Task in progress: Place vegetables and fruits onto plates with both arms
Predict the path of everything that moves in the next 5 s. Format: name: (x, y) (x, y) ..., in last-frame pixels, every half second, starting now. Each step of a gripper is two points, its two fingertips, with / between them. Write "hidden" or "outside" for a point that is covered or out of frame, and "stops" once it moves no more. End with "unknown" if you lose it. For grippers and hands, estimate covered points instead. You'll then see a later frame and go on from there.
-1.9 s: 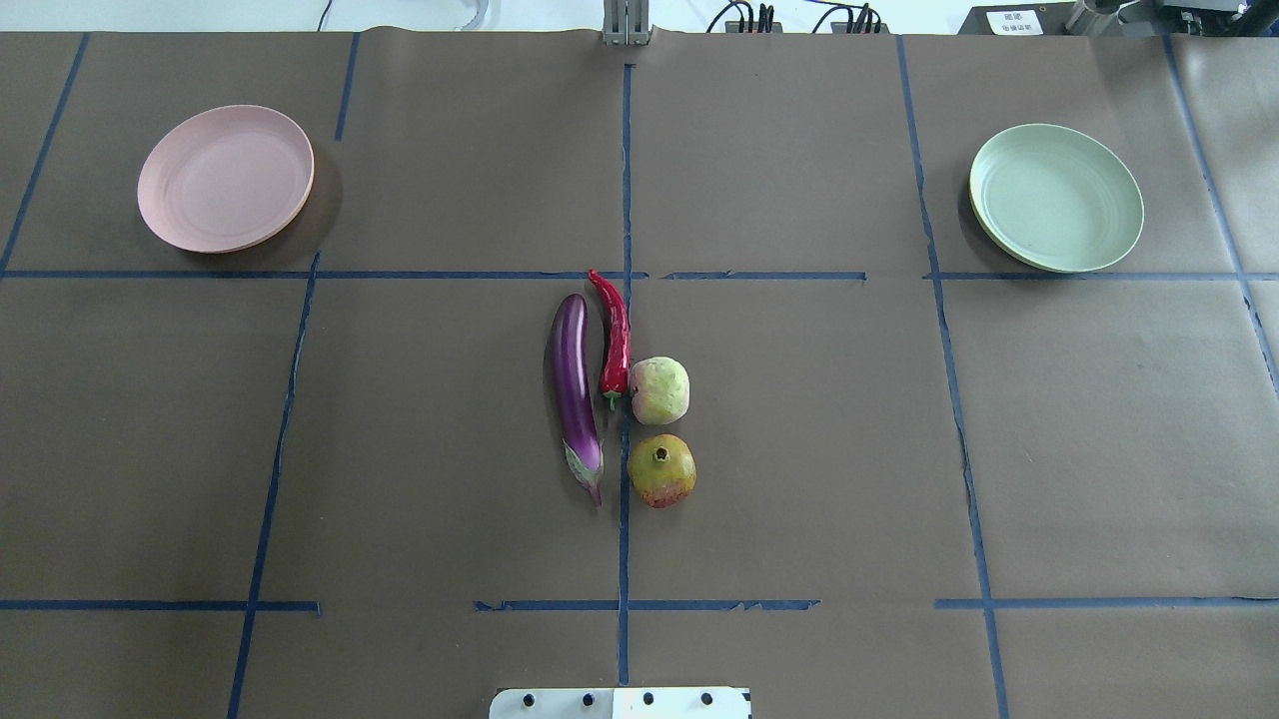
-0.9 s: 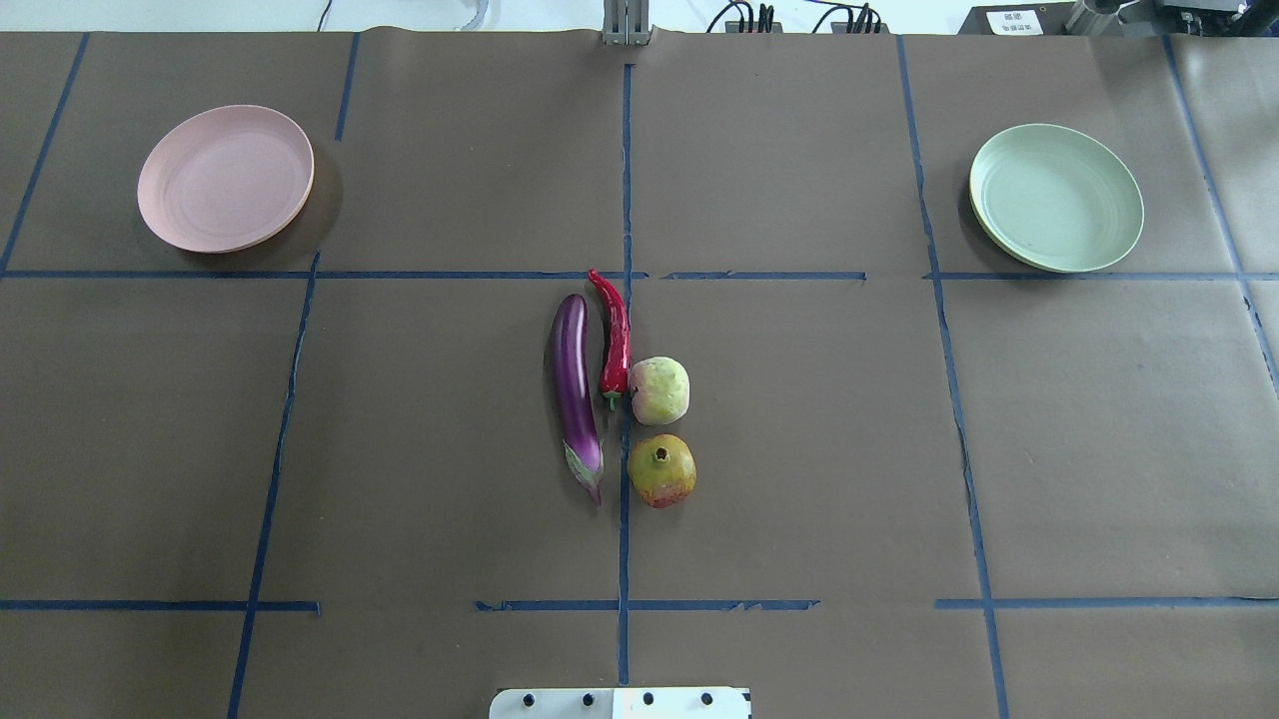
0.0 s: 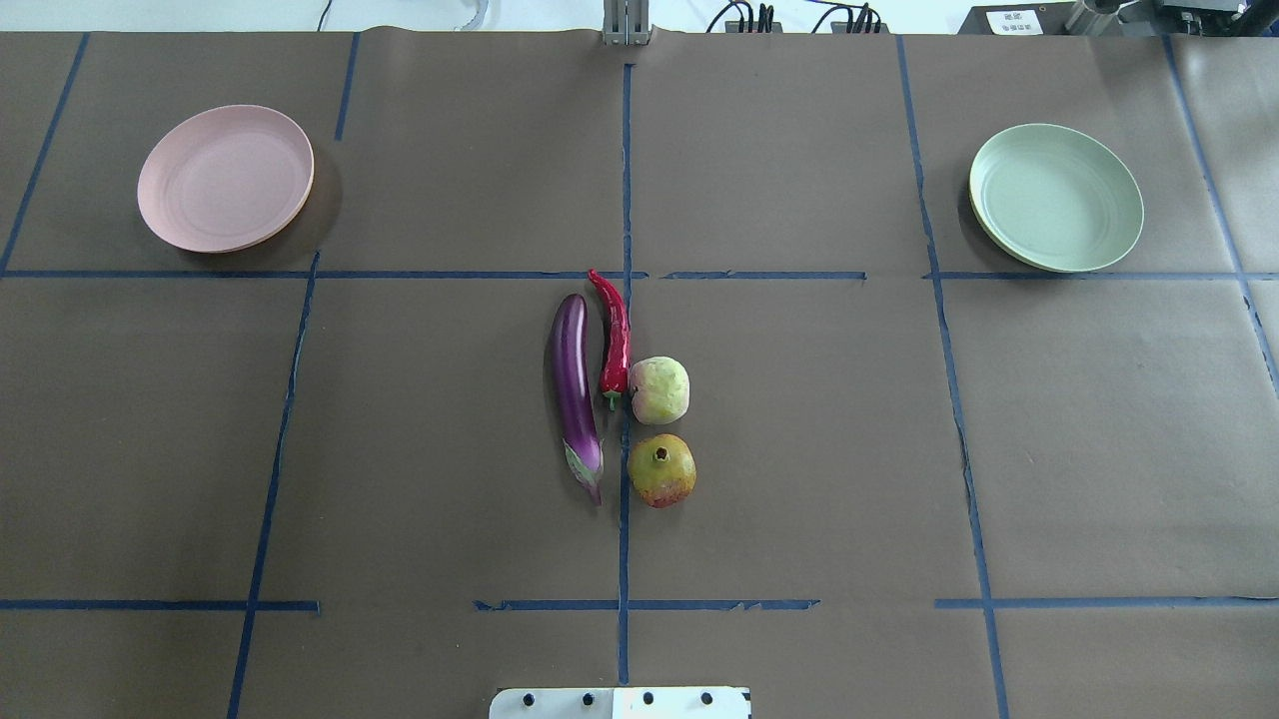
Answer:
purple eggplant: (578, 393) (578, 393) (578, 393) (578, 393) (578, 393) (578, 393) (578, 393) (578, 393) (578, 393) (577, 392) (565, 368)
pale green peach: (659, 389) (659, 389) (659, 389) (659, 389) (660, 391) (670, 386) (826, 301) (1019, 215) (1102, 178) (1106, 192) (1101, 218)
robot's left gripper: outside outside outside outside outside outside (93, 311)/(162, 303) (399, 378)/(470, 369) (532, 432)/(602, 424) (554, 441)/(600, 437) (558, 415)/(584, 412)
robot's right gripper: outside (1050, 333)/(1115, 329) (761, 343)/(834, 354) (627, 357)/(701, 372) (624, 378)/(696, 392) (641, 375)/(694, 385) (793, 292)/(846, 294) (1016, 200)/(1067, 187) (1066, 182)/(1120, 165) (1038, 174)/(1109, 151) (1013, 179)/(1084, 158)

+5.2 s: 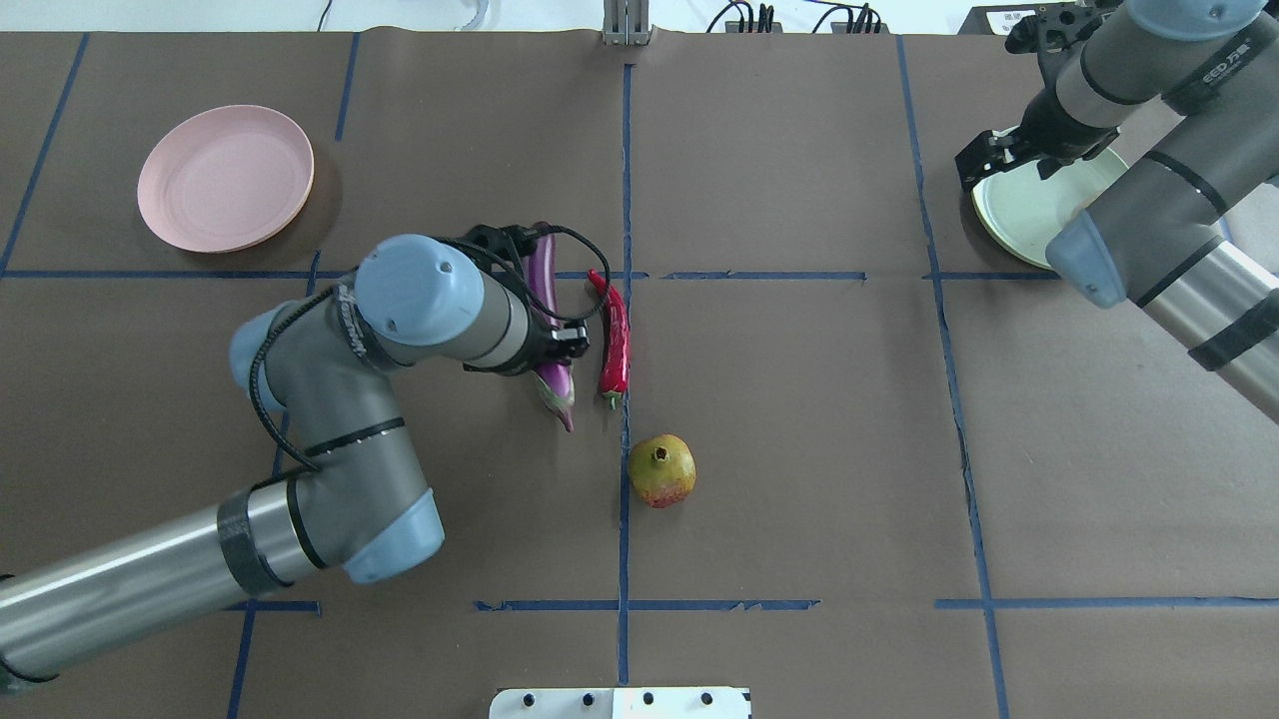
purple eggplant: (546, 326) (377, 190) (238, 122) (222, 114) hidden hidden (242, 128) stops
red chili pepper: (614, 337) (614, 337) (614, 337) (614, 337) (614, 337) (614, 337) (614, 337) (614, 336) (602, 300) (514, 185) (330, 112)
yellow-red pomegranate: (661, 471) (661, 471) (661, 471) (665, 462) (673, 440) (681, 418) (796, 306) (934, 214) (1030, 202) (1050, 210) (1035, 184)
robot's left gripper: (534, 369)/(559, 364) (362, 215)/(384, 213) (215, 168)/(238, 171) (191, 149)/(233, 155) (184, 140)/(255, 146) (340, 203)/(407, 197) (526, 341)/(595, 335) (590, 373)/(657, 371) (611, 343)/(630, 342) (495, 217)/(514, 214) (290, 142)/(310, 141)
robot's right gripper: (970, 187)/(1041, 173) (775, 318)/(849, 326) (666, 451)/(743, 456) (633, 467)/(711, 468) (615, 477)/(691, 476) (624, 454)/(689, 453) (755, 308)/(819, 310) (926, 207)/(988, 196) (992, 214)/(1052, 198) (1017, 220)/(1080, 202) (1018, 189)/(1090, 174)

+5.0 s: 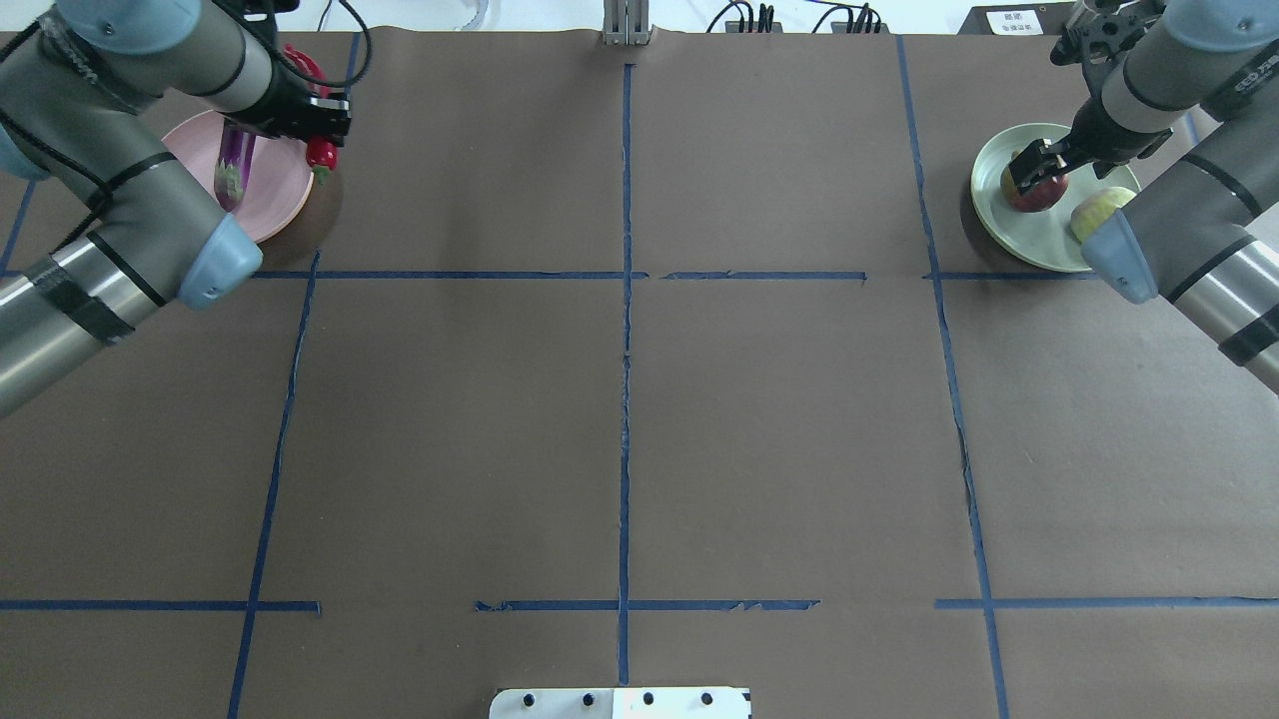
red chili pepper: (314, 106) (231, 113) (280, 150) (268, 150) stops
robot's left gripper: (277, 140)/(296, 140) (224, 144)/(246, 145) (212, 138)/(281, 144) (158, 130)/(230, 146) outside/(26, 135) outside outside outside stops
robot's right gripper: (1017, 187)/(1088, 173) (1001, 175)/(1073, 168) (997, 176)/(1069, 171) (1034, 184)/(1106, 182) (1216, 216)/outside outside outside outside outside outside outside

